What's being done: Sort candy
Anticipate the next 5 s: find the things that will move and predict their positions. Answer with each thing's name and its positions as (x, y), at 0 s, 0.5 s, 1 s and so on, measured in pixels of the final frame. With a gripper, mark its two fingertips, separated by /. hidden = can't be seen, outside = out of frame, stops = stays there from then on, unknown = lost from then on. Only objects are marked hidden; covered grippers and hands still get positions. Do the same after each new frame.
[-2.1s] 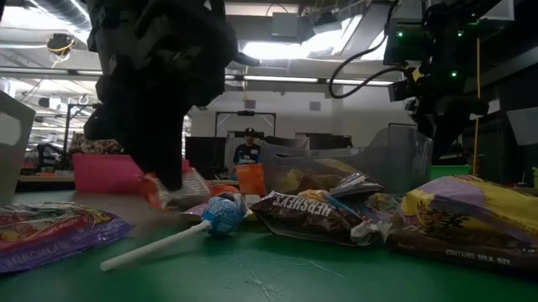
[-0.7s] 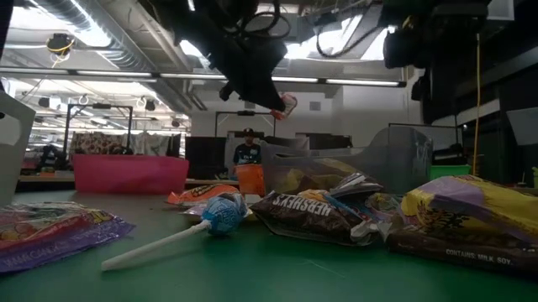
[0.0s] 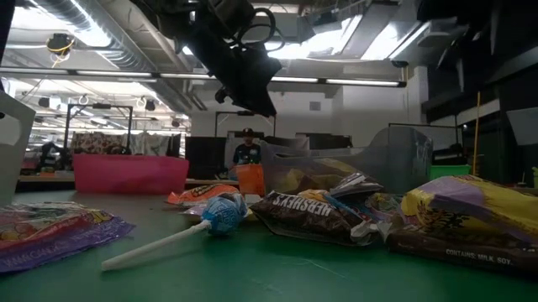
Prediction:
orange Reese's packet: hidden hidden hidden hidden (522, 188) (516, 169) (473, 113) (390, 85) (321, 84) (296, 91) (287, 125)
robot's left gripper: (270, 115)/(274, 114) (269, 115)/(274, 114) (268, 116)/(274, 115) (268, 116)/(274, 115) (271, 114)/(276, 113) (282, 107)/(287, 105) (281, 107)/(283, 102) (262, 93)/(260, 85) (237, 69)/(230, 55) (236, 66)/(228, 53) (226, 59)/(217, 44)
robot's right gripper: (501, 56)/(470, 95) outside outside outside outside outside (532, 117)/(517, 122) (395, 107)/(391, 109) (311, 84)/(311, 85) (292, 90)/(294, 90) (288, 115)/(291, 114)

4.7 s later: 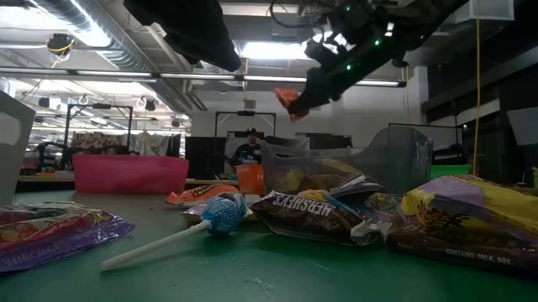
orange Reese's packet: (291, 103) (285, 139) hidden hidden hidden hidden hidden hidden hidden hidden hidden
purple candy bag: (52, 234) (52, 234) (52, 234) (52, 234) (52, 237) (46, 216) (111, 156) (158, 115) (164, 117) (153, 128) hidden
robot's left gripper: (236, 66)/(229, 54) (216, 56)/(206, 37) (175, 72)/(155, 26) (112, 182)/(55, 162) (100, 250)/(41, 248) (90, 256)/(75, 257) (123, 193)/(123, 193) (208, 99)/(208, 99) (178, 120)/(178, 120) (167, 125)/(167, 125) (165, 125)/(169, 127)
robot's right gripper: (289, 106)/(291, 106) (287, 115)/(292, 115) (287, 117)/(294, 116) (294, 126)/(299, 124) (295, 128)/(301, 126) (298, 132)/(303, 129) (303, 130)/(308, 128) (330, 85)/(330, 92) (363, 57)/(350, 69) (418, 27)/(389, 49) outside/(440, 25)

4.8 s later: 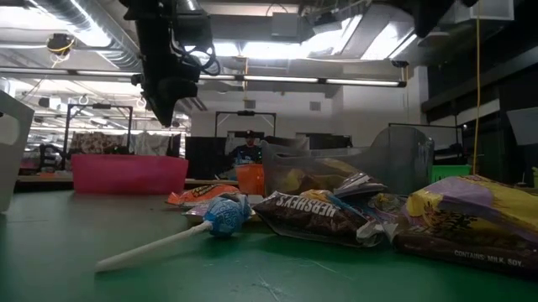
orange Reese's packet: hidden hidden hidden hidden hidden hidden (493, 150) (477, 73) (331, 80) (294, 110) (276, 106)
robot's left gripper: (166, 125)/(168, 126) (168, 126)/(172, 128) (172, 125)/(176, 126) (175, 123)/(179, 124) (183, 119)/(186, 121) (186, 118)/(189, 119) (186, 118)/(189, 119) (190, 114)/(191, 114) (184, 104)/(182, 102) (201, 81)/(198, 76) (207, 66)/(202, 59)
robot's right gripper: (468, 2)/(422, 34) outside outside outside outside outside outside (493, 59)/(458, 57) (340, 91)/(330, 86) (305, 114)/(302, 111) (284, 109)/(283, 107)

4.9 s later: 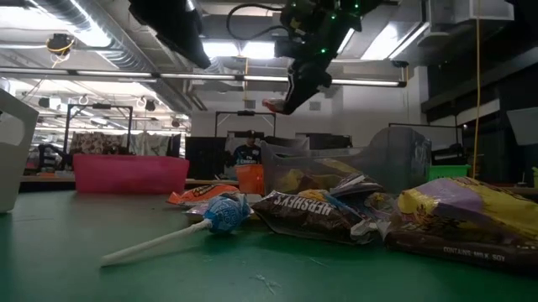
orange Reese's packet: (203, 195) (203, 195) (203, 195) (204, 195) (205, 195) (205, 194) (205, 194) (212, 180) (248, 137) (265, 123) hidden
robot's left gripper: (207, 66)/(202, 59) (206, 86)/(199, 80) (207, 128)/(196, 126) (220, 174)/(210, 180) (221, 201)/(215, 210) (218, 206)/(215, 209) (217, 207)/(215, 209) (220, 198)/(218, 199) (252, 137)/(252, 136) (278, 120)/(281, 120) (268, 128)/(273, 128)
robot's right gripper: (284, 109)/(283, 107) (284, 109)/(283, 107) (282, 108)/(281, 105) (284, 110)/(282, 106) (311, 109)/(307, 107) (350, 66)/(343, 72) (395, 37)/(384, 42) (455, 79)/(442, 85) (463, 109)/(437, 131) (436, 104)/(411, 129) (437, 80)/(408, 116)

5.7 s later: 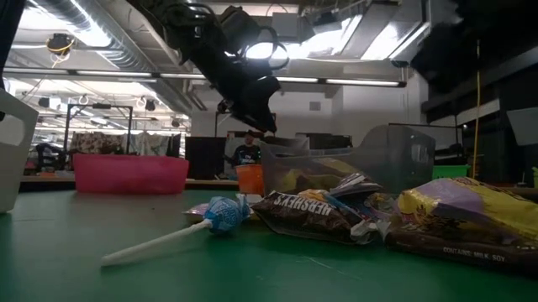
yellow Sour Patch bag: (471, 211) (471, 211) (471, 211) (454, 202) (457, 197) (452, 96) (411, 31) (343, 73) (328, 108) (331, 145) (331, 153)
robot's left gripper: (267, 130)/(274, 130) (267, 130)/(274, 130) (267, 130)/(274, 130) (267, 130)/(274, 130) (268, 129)/(274, 130) (277, 101)/(283, 100) (287, 56)/(292, 49) (274, 42)/(276, 28) (272, 4)/outside outside (334, 121)/(332, 106)
robot's right gripper: (476, 7)/(426, 62) outside/(493, 93) outside/(483, 192) outside/(469, 242) (518, 247)/(510, 246) (526, 147)/(519, 149) (436, 41)/(433, 42) (346, 88)/(345, 88) (341, 112)/(340, 112) (343, 116)/(342, 115) (344, 117)/(343, 115)

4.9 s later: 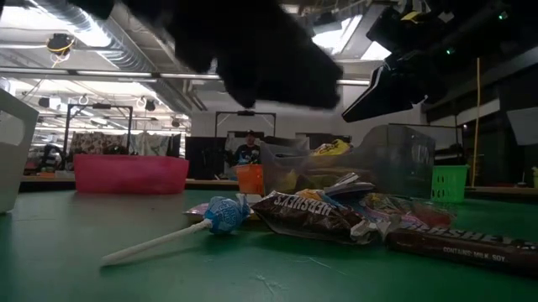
brown Hershey's snack bar: (314, 218) (314, 218) (317, 208) (322, 200) (309, 94) hidden hidden hidden hidden hidden hidden
blue lollipop: (199, 224) (199, 224) (205, 212) (203, 214) (200, 218) stops
robot's left gripper: (336, 97)/(336, 75) (298, 189)/(286, 195) (294, 215)/(281, 225) (292, 216)/(287, 220) (307, 126)/(304, 123) outside outside outside outside outside outside
robot's right gripper: (344, 117)/(343, 115) (344, 117)/(343, 115) (344, 117)/(343, 116) (344, 117)/(343, 115) (346, 100)/(343, 102) (395, 37)/(376, 55) outside/(456, 20) outside/(511, 26) (534, 82)/(488, 109) (532, 117)/(492, 141) (485, 115)/(449, 148)

